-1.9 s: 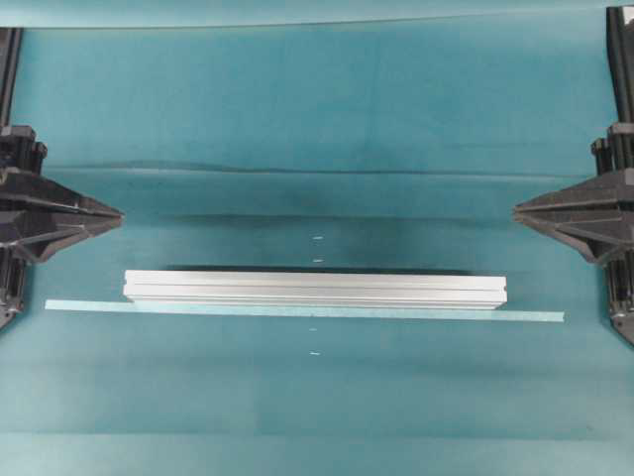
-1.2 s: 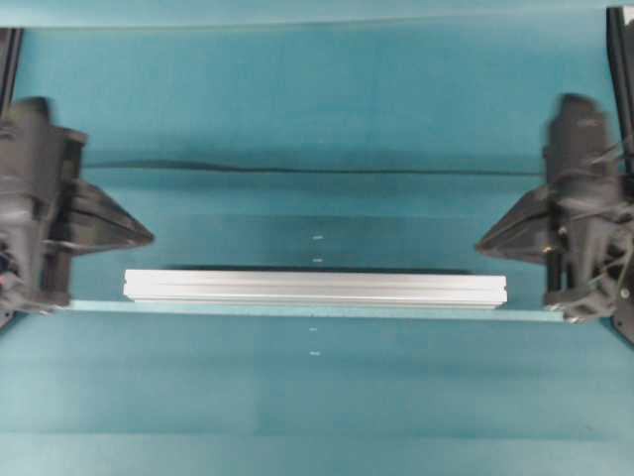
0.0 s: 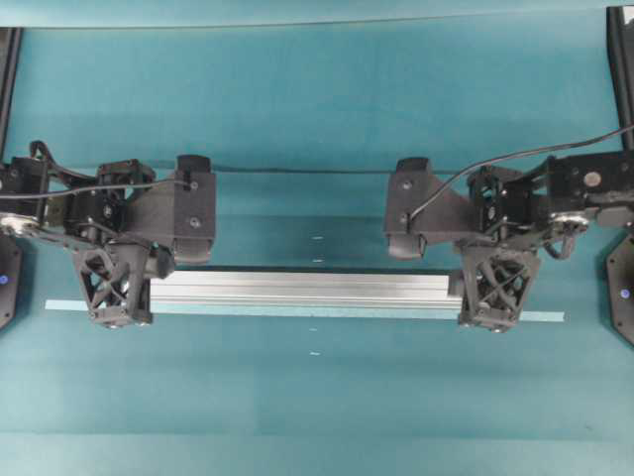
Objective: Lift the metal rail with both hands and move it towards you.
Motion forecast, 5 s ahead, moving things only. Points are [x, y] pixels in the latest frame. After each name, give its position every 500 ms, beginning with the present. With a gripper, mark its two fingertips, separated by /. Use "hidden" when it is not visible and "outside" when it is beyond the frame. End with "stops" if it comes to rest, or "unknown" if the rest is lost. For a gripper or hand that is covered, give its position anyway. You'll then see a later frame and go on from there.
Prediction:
silver metal rail: [315, 289] [315, 289] [315, 289] [315, 289] [315, 289] [315, 289] [316, 287] [318, 284] [320, 266] [321, 245] [320, 220]
robot's left gripper: [192, 260]/[192, 273] [195, 248]/[189, 316] [208, 260]/[202, 324] [217, 260]/[213, 322] [221, 261]/[217, 322] [224, 284]/[222, 304] [224, 284]/[222, 304] [219, 282]/[217, 303] [196, 257]/[195, 281] [171, 231]/[171, 259] [155, 203]/[155, 234]
robot's right gripper: [449, 297]/[451, 258] [442, 330]/[441, 264] [433, 328]/[433, 266] [428, 327]/[428, 268] [426, 322]/[428, 264] [428, 308]/[428, 284] [428, 309]/[428, 284] [433, 307]/[434, 282] [447, 292]/[450, 263] [474, 276]/[478, 244] [492, 254]/[497, 217]

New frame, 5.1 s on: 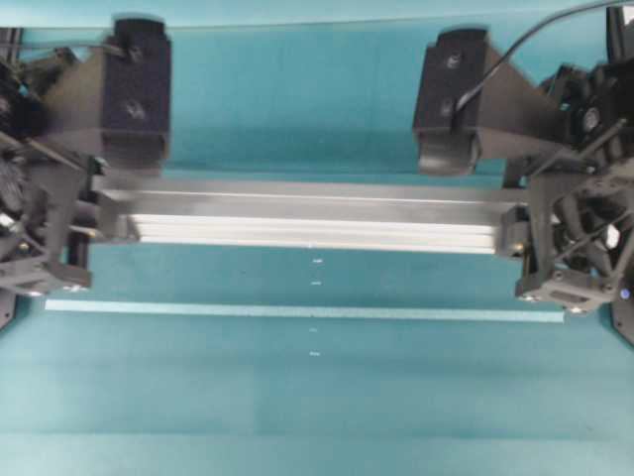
silver metal rail: [320, 216] [321, 214] [322, 217] [324, 244] [325, 270] [321, 279] [317, 282] [314, 287] stops
robot's left gripper: [157, 201]/[157, 233] [161, 202]/[161, 235] [161, 206]/[161, 238] [179, 240]/[179, 267] [197, 260]/[197, 284] [204, 275]/[204, 297] [203, 279]/[203, 300] [207, 283]/[208, 304] stops
robot's right gripper: [492, 252]/[498, 215] [495, 249]/[501, 211] [496, 252]/[501, 215] [494, 277]/[499, 245] [462, 294]/[467, 266] [440, 304]/[445, 278] [431, 301]/[436, 276] [430, 303]/[435, 279] stops

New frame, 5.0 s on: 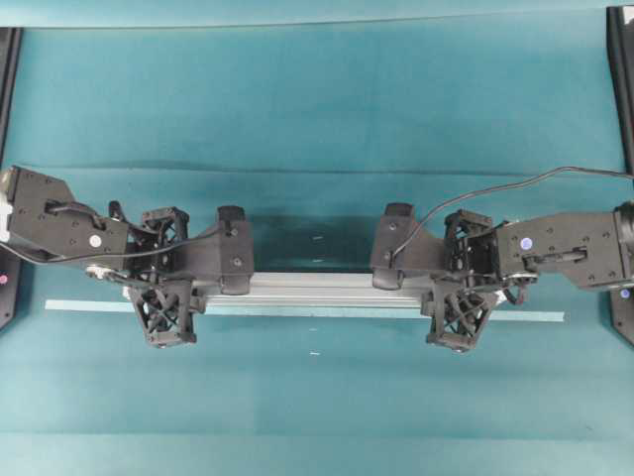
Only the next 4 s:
robot's left gripper: [211, 286]/[211, 306] [217, 287]/[218, 308] [218, 288]/[218, 308] [216, 271]/[220, 328] [213, 272]/[214, 325] [209, 263]/[210, 316] [211, 248]/[209, 306] [194, 222]/[189, 290] [157, 197]/[147, 275]
robot's right gripper: [427, 304]/[432, 281] [428, 304]/[433, 281] [428, 305]/[433, 280] [426, 315]/[443, 263] [424, 324]/[442, 273] [425, 328]/[444, 277] [407, 303]/[427, 250] [423, 279]/[441, 218] [458, 247]/[464, 178]

